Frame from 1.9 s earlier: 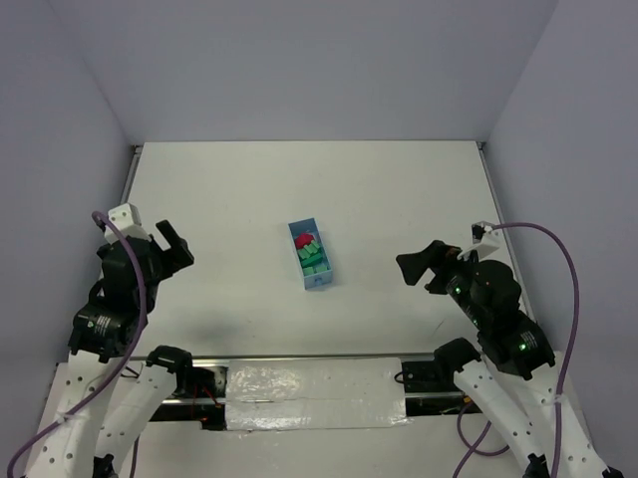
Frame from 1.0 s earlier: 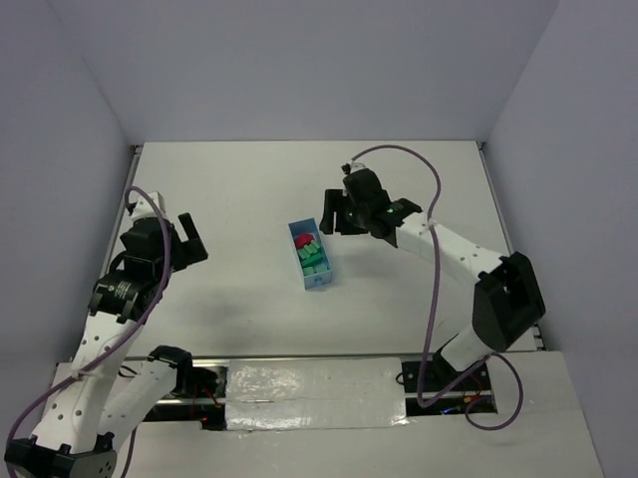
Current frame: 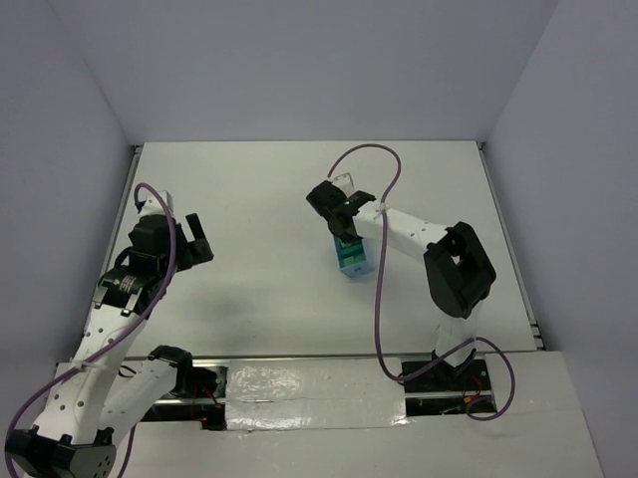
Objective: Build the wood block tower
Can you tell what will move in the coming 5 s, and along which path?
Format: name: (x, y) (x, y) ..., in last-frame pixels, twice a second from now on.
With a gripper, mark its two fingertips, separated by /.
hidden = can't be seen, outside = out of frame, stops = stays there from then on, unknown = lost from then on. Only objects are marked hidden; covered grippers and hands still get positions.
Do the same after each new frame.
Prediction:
blue plastic bin: (349, 244) (345, 246) (343, 248) (344, 249) (344, 249) (343, 248) (323, 242) (366, 234) (366, 230) (363, 228) (381, 224)
light green rectangular block: (347, 242) hidden hidden hidden hidden hidden hidden (285, 243) stops
dark green rectangular block: (350, 252) hidden hidden hidden hidden hidden (311, 253) (304, 262) stops
small green cube: (359, 259) hidden hidden hidden hidden hidden (292, 262) (280, 262) stops
small green cube: (349, 262) hidden hidden hidden hidden hidden (313, 266) (305, 274) stops
robot's left gripper: (172, 252)/(207, 243) (177, 252)/(212, 244) (179, 252)/(214, 245) (181, 252)/(216, 245) stops
robot's right gripper: (363, 233)/(364, 233) (351, 233)/(352, 232) (313, 254)/(338, 236) (325, 234)/(358, 228) (327, 241)/(357, 236) (328, 242)/(354, 237) (314, 240)/(339, 231) (359, 231)/(385, 234) (368, 217)/(383, 231) (367, 204)/(395, 208) (352, 234)/(358, 233)

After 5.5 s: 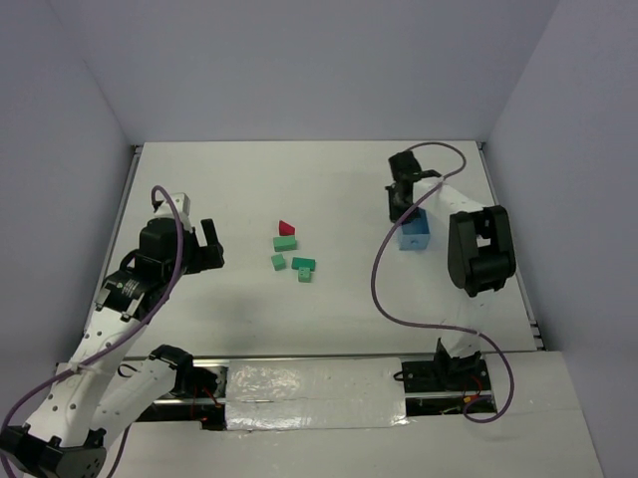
blue plastic bin: (411, 218) (431, 213) stops
small green cube: (278, 262) (278, 262) (278, 262) (278, 262) (277, 263) (259, 253) (230, 223) (204, 203) stops
robot's left gripper: (186, 251)/(221, 247) (188, 250)/(223, 246) (238, 241)/(272, 239) (266, 260)/(290, 259) (269, 260)/(284, 258) (253, 256)/(265, 254) (211, 200)/(222, 198) (196, 201)/(221, 196) (195, 175)/(228, 169) (180, 185)/(212, 179) (191, 201)/(216, 199)
robot's right gripper: (399, 224)/(400, 224) (402, 211)/(434, 210) (385, 195)/(418, 200) (371, 266)/(400, 269) (367, 271)/(394, 273) (366, 272)/(393, 272) (362, 276)/(388, 275) (359, 276)/(384, 274) (359, 275)/(384, 273) (359, 276)/(384, 273) (356, 281)/(380, 277)

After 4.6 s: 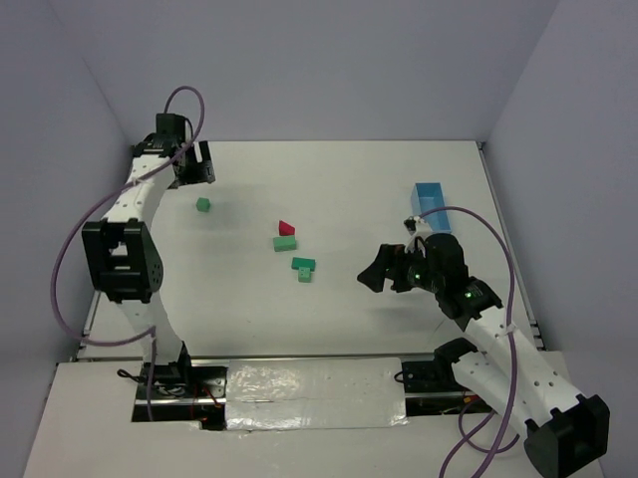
robot's left gripper: (179, 186)/(210, 181) (192, 202)/(216, 200) (199, 205)/(209, 204) (201, 208)/(211, 205) (193, 213)/(219, 204) (235, 201)/(269, 194) (292, 271)/(318, 273) (296, 276)/(317, 277) (298, 274)/(314, 274) (300, 272)/(312, 272) (247, 202)/(258, 198)
robot's right gripper: (358, 276)/(384, 273) (356, 281)/(380, 277) (356, 282)/(379, 278) (356, 282)/(379, 278) (356, 283)/(379, 279) (363, 276)/(389, 274) (377, 270)/(406, 274) (374, 273)/(403, 275) stops

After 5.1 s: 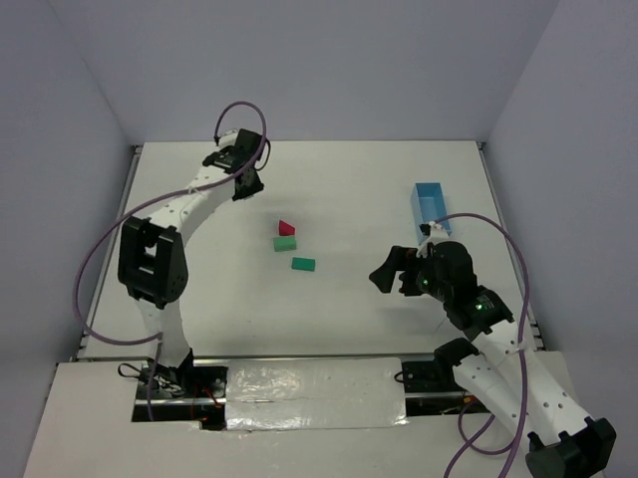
small green cube: hidden (237, 193) (233, 198) (231, 199) (224, 199) stops
robot's left gripper: (242, 195)/(253, 191) (232, 195)/(242, 191) (228, 200)/(237, 196) (226, 200)/(237, 197) (221, 200)/(231, 197) (212, 200)/(225, 196) (214, 200)/(228, 195) (216, 202)/(226, 199) (216, 202)/(227, 198) (213, 202)/(231, 196) (206, 193)/(234, 183)

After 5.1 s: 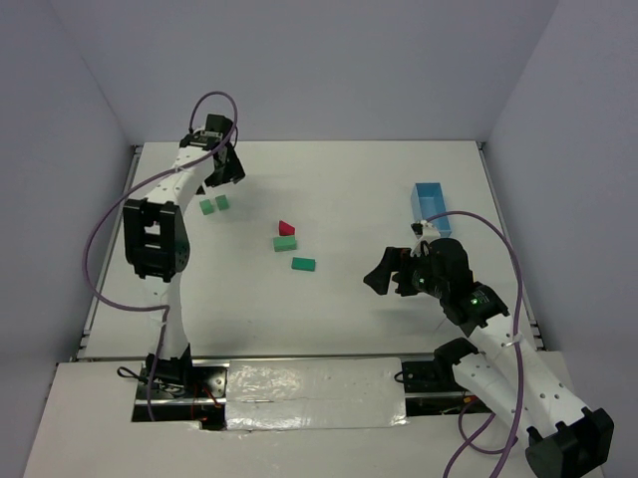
robot's left gripper: (204, 192)/(232, 182) (196, 206)/(224, 196) (199, 207)/(226, 197) (199, 206)/(226, 197) (201, 205)/(224, 197) (205, 203)/(224, 196) (202, 203)/(228, 193) (203, 206)/(230, 196) (205, 202)/(230, 192) stops

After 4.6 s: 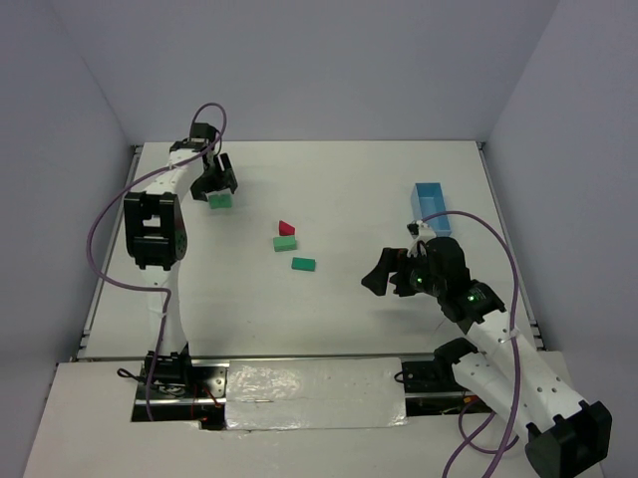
robot's left gripper: (207, 200)/(231, 192) (209, 203)/(233, 196) (210, 202)/(231, 196) (207, 210)/(227, 201) (201, 218)/(227, 206) (200, 223)/(228, 211) (223, 226)/(231, 223) (229, 220)/(230, 220) (226, 216)/(227, 216) (226, 217)/(227, 217) (213, 225)/(239, 218)

